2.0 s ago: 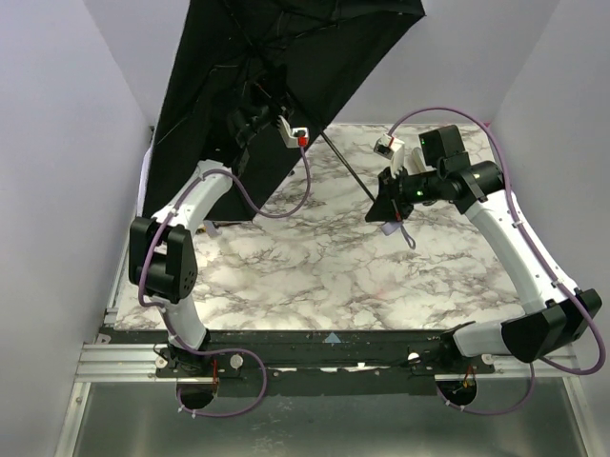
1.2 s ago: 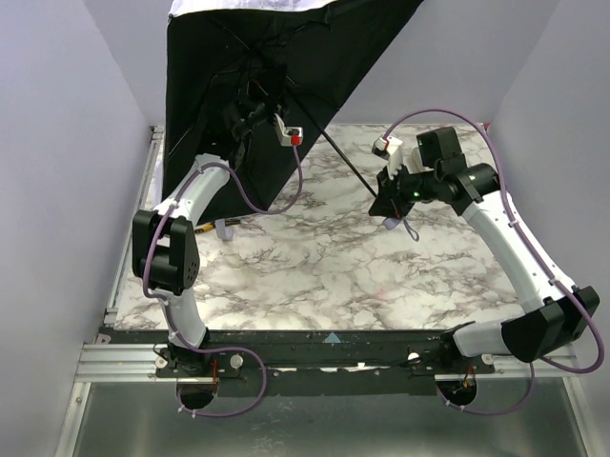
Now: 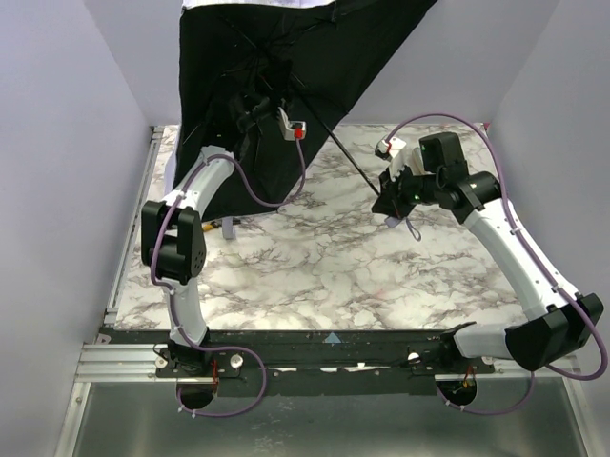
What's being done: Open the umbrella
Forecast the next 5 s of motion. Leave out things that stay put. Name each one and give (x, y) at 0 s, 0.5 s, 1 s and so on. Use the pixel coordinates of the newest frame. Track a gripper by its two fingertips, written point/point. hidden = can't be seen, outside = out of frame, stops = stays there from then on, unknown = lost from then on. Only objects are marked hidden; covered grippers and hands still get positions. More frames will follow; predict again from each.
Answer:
lavender umbrella with black lining: (279, 84) (278, 94) (281, 103) (273, 97) (243, 92) (218, 113) (210, 122) (221, 112) (242, 92) (268, 70) (281, 55)
robot's left gripper: (282, 60)/(282, 63) (261, 70)/(261, 72) (283, 73)/(282, 75) (283, 68)/(280, 80) (286, 73)/(286, 93) (282, 84)/(283, 88) (288, 98)/(288, 99) (303, 87)/(303, 88) (298, 68)/(299, 82) (286, 91)/(304, 122) (277, 56)/(312, 85)
robot's right gripper: (374, 211)/(375, 210) (364, 221)/(372, 210) (338, 206)/(351, 193) (335, 193)/(335, 192) (327, 171)/(327, 171) (331, 169)/(331, 169) (338, 180)/(349, 167) (330, 208)/(335, 200) (331, 199)/(332, 199) (333, 187)/(334, 187) (330, 167)/(330, 167)

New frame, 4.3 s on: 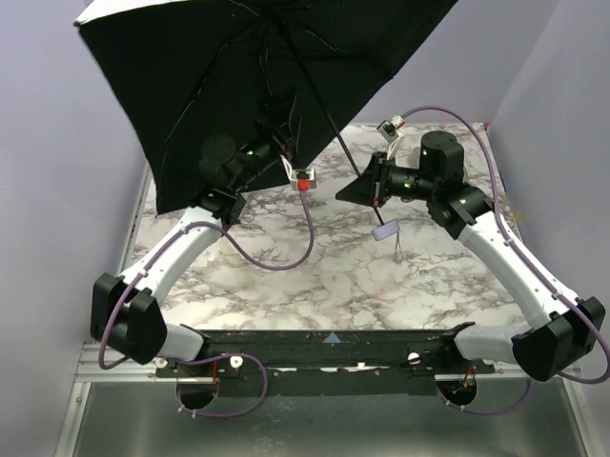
lavender umbrella with black lining: (262, 76) (276, 61) (284, 51) (288, 44) (285, 47) (301, 56) (311, 78) (323, 97) (324, 103) (335, 105) (362, 115)
robot's left gripper: (296, 90)/(301, 114) (274, 66)/(309, 101) (310, 65)/(331, 71) (333, 58)/(348, 54) (343, 62)/(352, 56) (349, 67)/(350, 66) (328, 115)/(330, 114) (321, 145)/(322, 144) (301, 147)/(303, 147) (315, 128)/(317, 128) (338, 133)/(340, 134)
robot's right gripper: (336, 194)/(337, 194) (330, 175)/(330, 175) (331, 158)/(331, 158) (332, 164)/(332, 164) (331, 172)/(330, 171) (332, 184)/(332, 172) (366, 125)/(376, 113) (377, 80)/(386, 72) (424, 40)/(438, 31) (383, 114)/(400, 91) (374, 197)/(386, 164)

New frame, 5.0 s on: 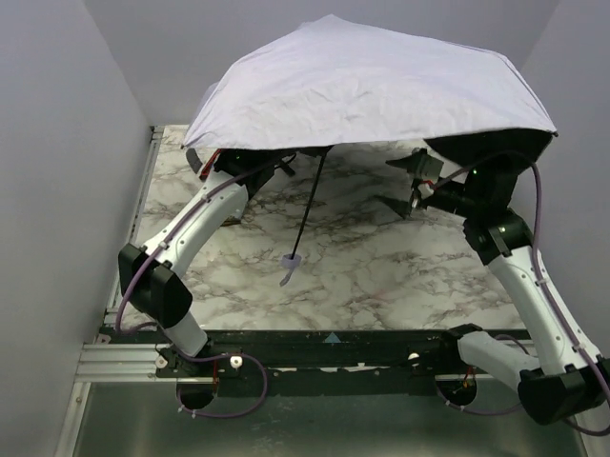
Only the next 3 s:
lavender umbrella with black lining: (362, 115) (358, 131) (351, 128) (339, 156) (335, 169) stops
robot's left gripper: (337, 133)/(340, 134) (342, 153)/(344, 153) (328, 142)/(330, 142) (309, 167)/(323, 167) (292, 201)/(320, 210) (257, 251)/(279, 275) (216, 259)/(240, 288)
robot's right gripper: (374, 195)/(386, 162) (379, 241)/(387, 206) (380, 238)/(390, 205) (381, 244)/(393, 212) (385, 253)/(399, 221) (395, 269)/(413, 235) (415, 271)/(440, 241)

